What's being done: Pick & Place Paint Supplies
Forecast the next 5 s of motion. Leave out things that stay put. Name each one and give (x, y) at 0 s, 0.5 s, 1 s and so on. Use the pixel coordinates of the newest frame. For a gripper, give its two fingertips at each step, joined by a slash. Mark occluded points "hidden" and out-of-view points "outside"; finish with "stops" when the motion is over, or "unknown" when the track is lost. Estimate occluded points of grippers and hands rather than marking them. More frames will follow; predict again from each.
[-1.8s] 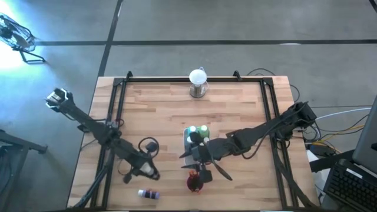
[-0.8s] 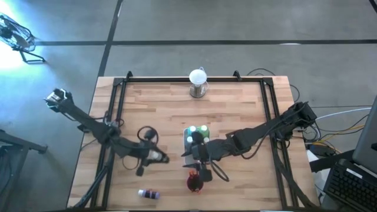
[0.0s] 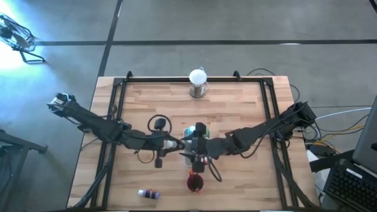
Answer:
robot's left gripper: (181, 141)/(180, 148) (185, 143)/(185, 150) (182, 141)/(181, 148) (173, 135)/(172, 145) (175, 139)/(173, 149) (174, 143)/(171, 152) (176, 141)/(173, 151) (177, 139)/(173, 154) (178, 138)/(174, 153) stops

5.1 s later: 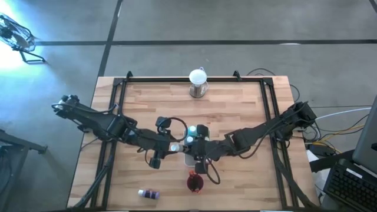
robot's right gripper: (184, 152)/(184, 147) (184, 151)/(185, 147) (184, 154)/(184, 145) (181, 153)/(182, 142) (180, 150)/(181, 142) (180, 149)/(180, 142) (182, 151)/(182, 141) (193, 153)/(194, 141) (210, 146)/(213, 136) (215, 143)/(220, 134) (223, 144)/(229, 136)

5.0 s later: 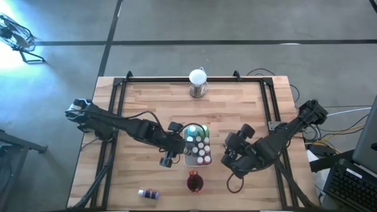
small white-capped paint bottle: (186, 150) (187, 154) (190, 159) hidden hidden hidden hidden (193, 161) stops
robot's left gripper: (183, 147)/(182, 152) (184, 150)/(182, 155) (188, 154)/(185, 159) (191, 156)/(189, 161) (192, 155)/(189, 160) (193, 157)/(190, 162) (195, 156)/(191, 162) (185, 149)/(181, 157) (163, 161)/(160, 170) (152, 175)/(151, 185) (150, 186)/(149, 196)

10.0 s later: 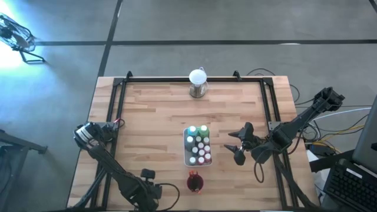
robot's left gripper: (150, 191)/(149, 196) (150, 191)/(149, 196) (154, 187)/(152, 192) (159, 176)/(157, 181) (160, 173)/(158, 181) (156, 174)/(154, 183) (162, 172)/(160, 180) (165, 171)/(163, 179) (165, 172)/(163, 180) stops

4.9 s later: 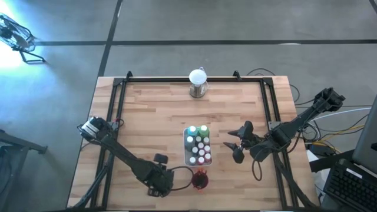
purple paint bottle: hidden hidden hidden hidden hidden hidden (175, 163) (184, 166) (186, 160) (186, 158) (187, 156)
robot's left gripper: (164, 172)/(162, 179) (161, 173)/(160, 179) (160, 173)/(159, 179) (159, 172)/(158, 179) (157, 170)/(155, 177) (168, 157)/(168, 164) (181, 155)/(181, 163) (188, 161)/(187, 171) (189, 155)/(188, 165) (191, 147)/(190, 157) (191, 149)/(190, 159)
robot's right gripper: (224, 142)/(228, 133) (223, 143)/(228, 133) (224, 142)/(228, 133) (224, 143)/(228, 133) (223, 143)/(228, 133) (223, 141)/(228, 132) (222, 141)/(225, 133) (218, 146)/(220, 134) (218, 150)/(218, 137) (210, 160)/(209, 145) (193, 160)/(196, 141)

